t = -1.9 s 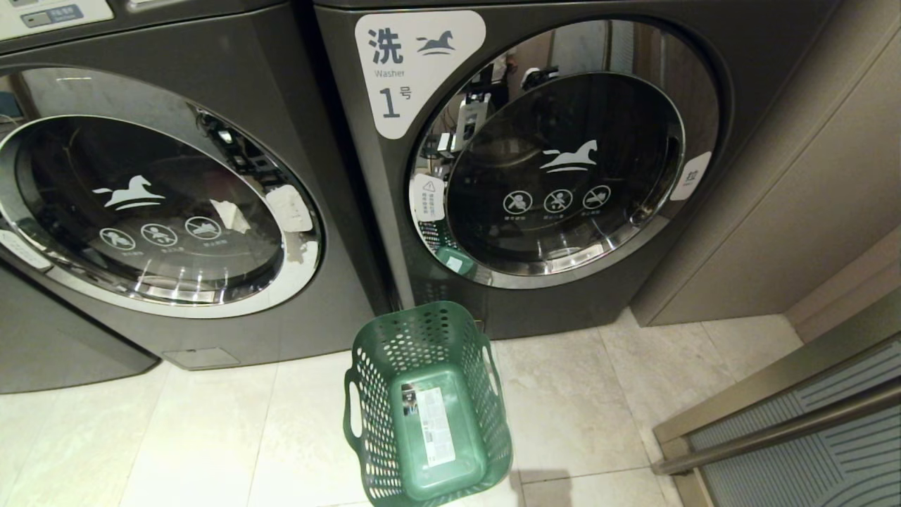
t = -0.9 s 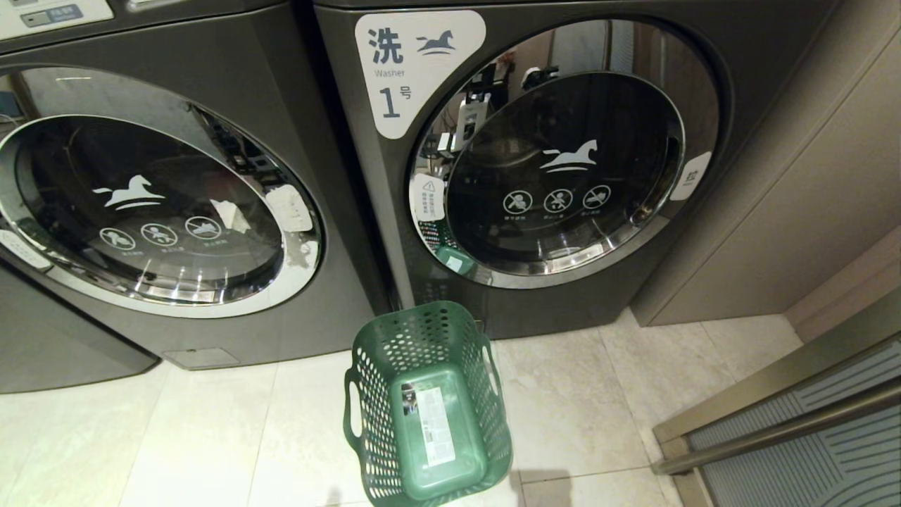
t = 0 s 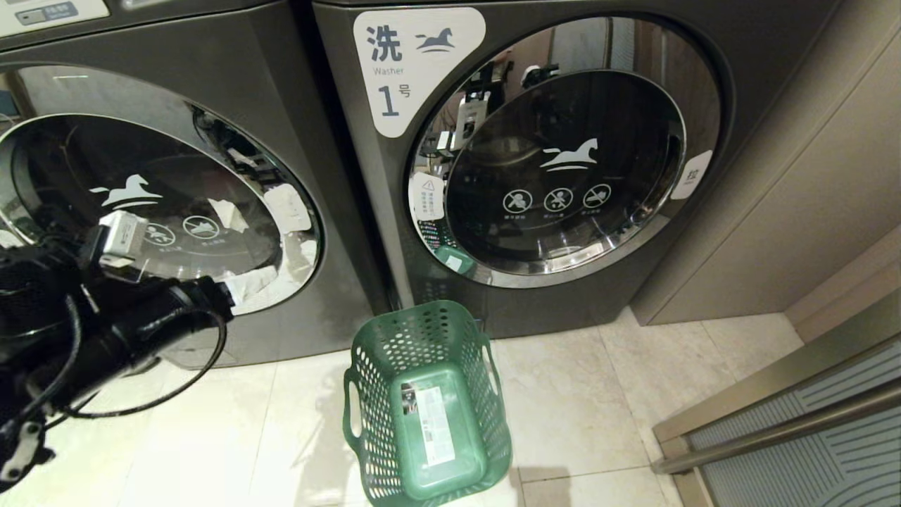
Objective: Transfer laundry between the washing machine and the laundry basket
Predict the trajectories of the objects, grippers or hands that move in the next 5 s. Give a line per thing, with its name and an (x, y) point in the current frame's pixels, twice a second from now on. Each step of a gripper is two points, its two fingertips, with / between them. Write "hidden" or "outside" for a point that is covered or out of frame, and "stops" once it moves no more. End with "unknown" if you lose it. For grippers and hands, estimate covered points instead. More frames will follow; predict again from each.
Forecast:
robot's left gripper: (231, 282)/(272, 275) (219, 265)/(253, 281) (243, 253)/(270, 277) (245, 236)/(277, 262) (264, 232)/(296, 257) (272, 225)/(306, 248) (277, 218)/(310, 242) (275, 221)/(308, 244) (273, 224)/(306, 247) (261, 220)/(298, 241) (264, 216)/(301, 237)

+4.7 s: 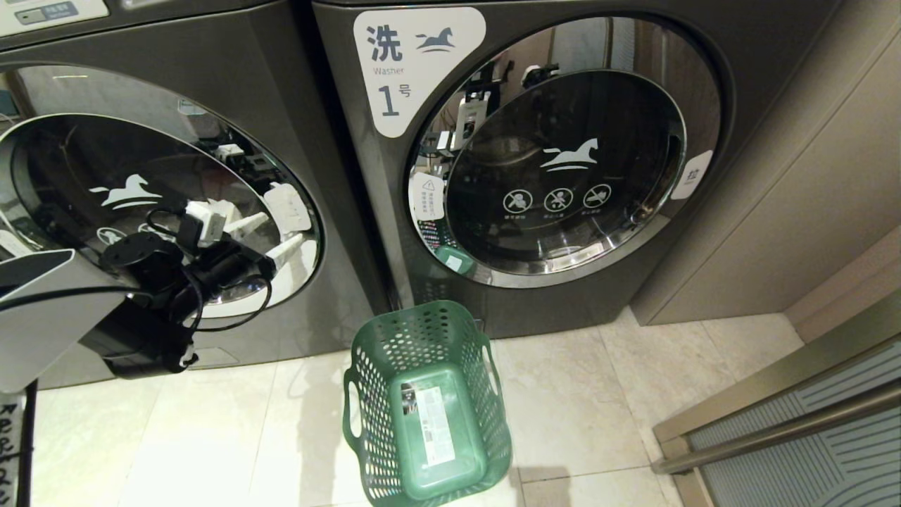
robot's left gripper: (263, 219)/(300, 240) (261, 214)/(299, 233) (280, 209)/(317, 228) (292, 209)/(324, 229) (306, 215)/(332, 236) (323, 226)/(340, 254) (330, 237)/(340, 270) (328, 243)/(339, 276) (292, 242)/(305, 273) (263, 242)/(278, 271) (231, 253)/(248, 280)

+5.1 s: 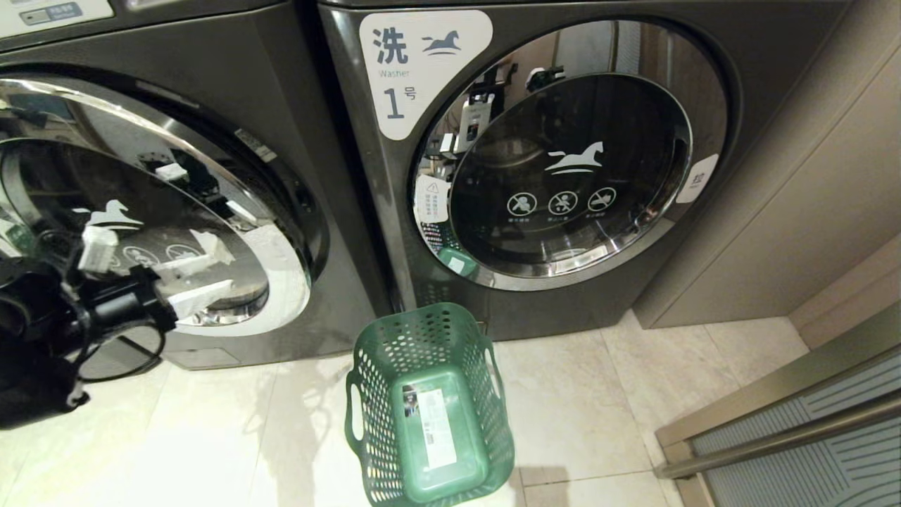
round glass washer door with chrome rim: (132, 211) (105, 256) (53, 324) (13, 367) (5, 380) (0, 387) (0, 387) (0, 378) (0, 355) (0, 338) (1, 333)
robot's left gripper: (211, 261)/(229, 288) outside outside outside outside outside outside outside outside (52, 494)/(56, 493) outside

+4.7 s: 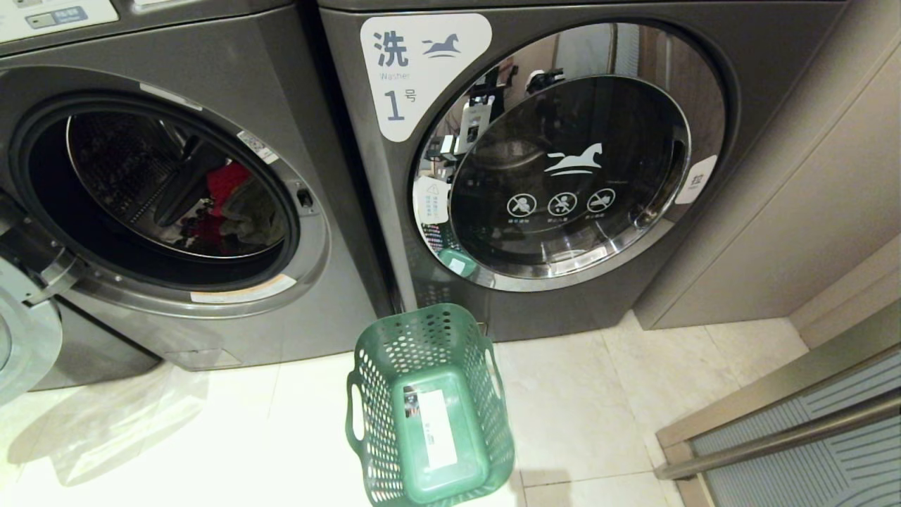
round glass washer door with chrome rim: (0, 331) (2, 335) (3, 340) (6, 343) (17, 344) (37, 346) (60, 345) (81, 343) (99, 342) (84, 375) (68, 411)

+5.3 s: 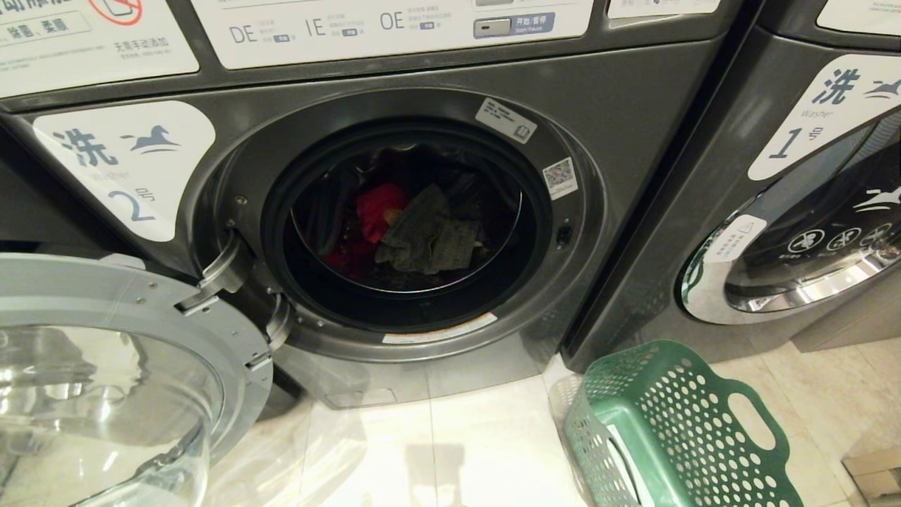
round glass washer door with chrome rim: (68, 411) (146, 335) (262, 268) (286, 265) (286, 265) (286, 265) (286, 265) (286, 265) (282, 262) (274, 256) (267, 250)

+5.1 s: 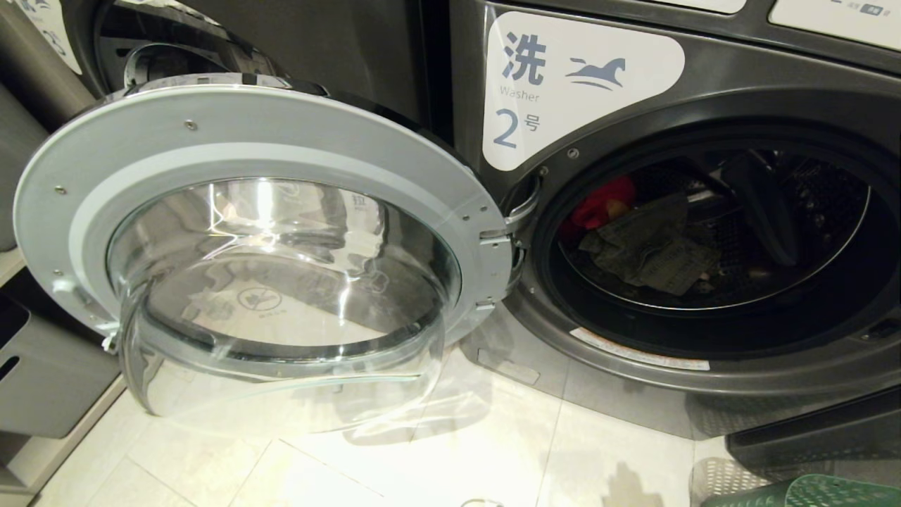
robot's right gripper: outside outside (892, 473)/(895, 471) (722, 423)/(724, 421) (647, 346)/(649, 345) (641, 313)/(643, 313) (634, 283)/(636, 283) (657, 279)/(659, 279) (650, 260)/(659, 260) (631, 247)/(667, 253) (636, 247)/(660, 251)

